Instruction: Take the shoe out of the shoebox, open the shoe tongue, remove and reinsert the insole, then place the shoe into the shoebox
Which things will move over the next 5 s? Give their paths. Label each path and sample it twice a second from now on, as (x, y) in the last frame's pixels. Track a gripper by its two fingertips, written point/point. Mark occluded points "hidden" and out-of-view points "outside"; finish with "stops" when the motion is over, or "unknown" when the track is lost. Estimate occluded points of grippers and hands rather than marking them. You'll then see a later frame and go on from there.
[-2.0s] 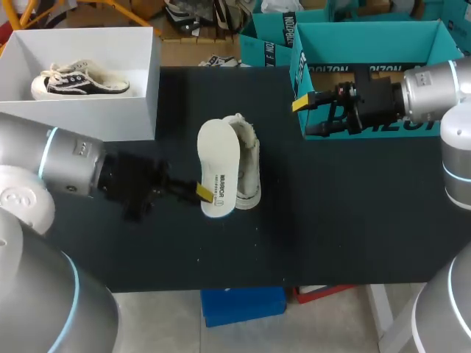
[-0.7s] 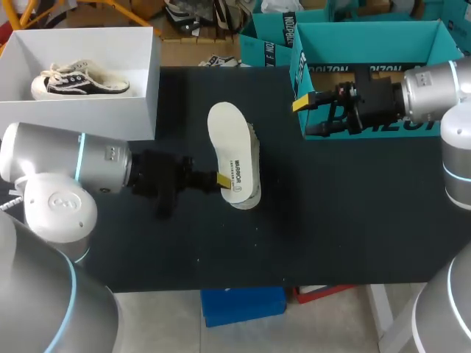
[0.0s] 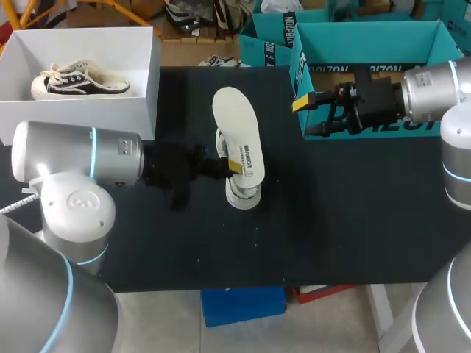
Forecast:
robot's left gripper: (241, 171)/(241, 171) (244, 170)/(243, 170) (244, 170)/(243, 170) (244, 169)/(243, 170) (244, 169)/(243, 170) (244, 169)/(243, 170) (244, 168)/(241, 171) (238, 157)/(218, 171) (244, 147)/(215, 156) (256, 137)/(218, 139) (258, 139)/(216, 136)
robot's right gripper: (293, 108)/(303, 130) (293, 108)/(303, 129) (281, 117)/(289, 136) (260, 120)/(268, 138) (248, 119)/(257, 138) (248, 127)/(252, 135) (250, 130)/(251, 131) stops

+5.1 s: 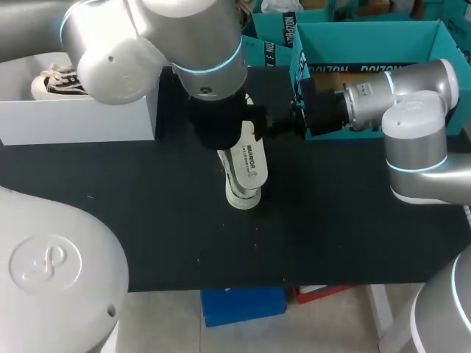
robot's left gripper: (257, 138)/(214, 136) (265, 137)/(223, 138) (270, 136)/(228, 138) (264, 120)/(223, 122) (258, 98)/(219, 102) (252, 83)/(215, 88) (252, 81)/(215, 87) (252, 99)/(213, 104) (255, 123)/(215, 129) (260, 146)/(218, 150) (261, 139)/(220, 149)

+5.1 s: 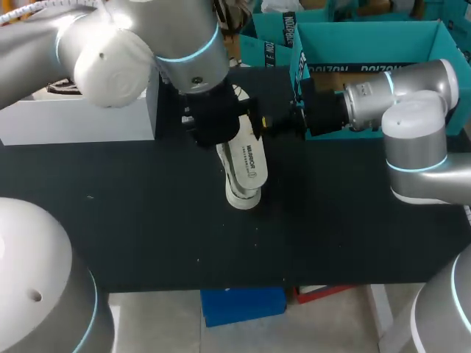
white insole: (241, 135) (241, 135) (241, 135) (241, 135) (241, 135) (241, 135) (241, 135) (241, 135) (241, 135) (241, 138) (238, 151)
robot's left gripper: (257, 138)/(217, 149) (236, 138)/(202, 154) (229, 140)/(204, 161) (227, 140)/(205, 163) (217, 130)/(206, 159) (218, 129)/(215, 157) (224, 131)/(224, 150) (230, 125)/(229, 138) (233, 125)/(232, 136) (238, 127)/(238, 134) (238, 135)/(238, 137)

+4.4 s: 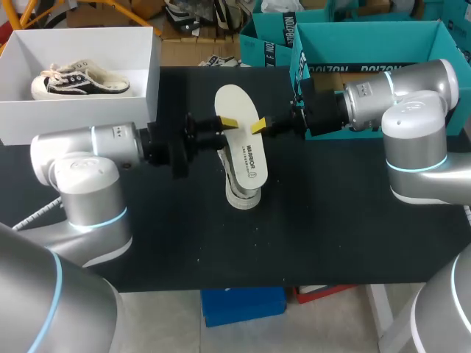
white insole: (241, 135) (239, 149) (236, 162) (228, 177) (219, 191) (217, 201) (223, 199) (229, 192) (234, 184) (239, 176) (241, 170)
robot's left gripper: (238, 126)/(237, 136) (238, 132)/(238, 134) (234, 156)/(234, 158) (218, 174)/(217, 176) (211, 186)/(211, 187) (217, 194)/(216, 196) (222, 193)/(221, 195) (228, 184)/(227, 185) (232, 179)/(231, 180) (236, 172)/(235, 173) (239, 164)/(238, 165)
robot's right gripper: (250, 131)/(250, 131) (250, 127)/(252, 131) (259, 122)/(273, 141) (278, 134)/(297, 154) (289, 139)/(311, 158) (298, 141)/(320, 162) stops

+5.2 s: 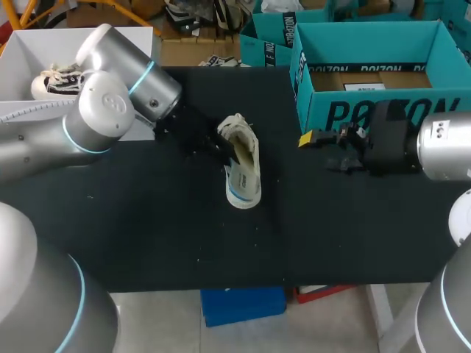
robot's left gripper: (240, 163)/(239, 164) (246, 160)/(237, 168) (244, 171)/(234, 180) (239, 177)/(237, 179) (239, 175)/(238, 176) (238, 168)/(238, 169) (238, 162)/(237, 163) (240, 160)/(240, 160) (248, 165)/(239, 172) (247, 178)/(243, 180) (246, 175)/(245, 176)

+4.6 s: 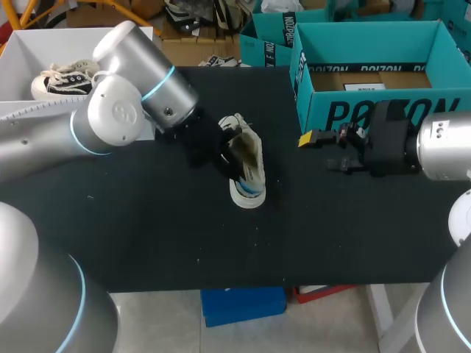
robot's left gripper: (246, 179)/(245, 180) (245, 174)/(244, 175) (244, 168)/(243, 169) (253, 174)/(244, 179) (253, 160)/(238, 169) (236, 176)/(236, 176) (242, 180)/(242, 180) (243, 179)/(243, 179) (245, 171)/(245, 171) (247, 181)/(247, 181) (250, 189)/(250, 189)

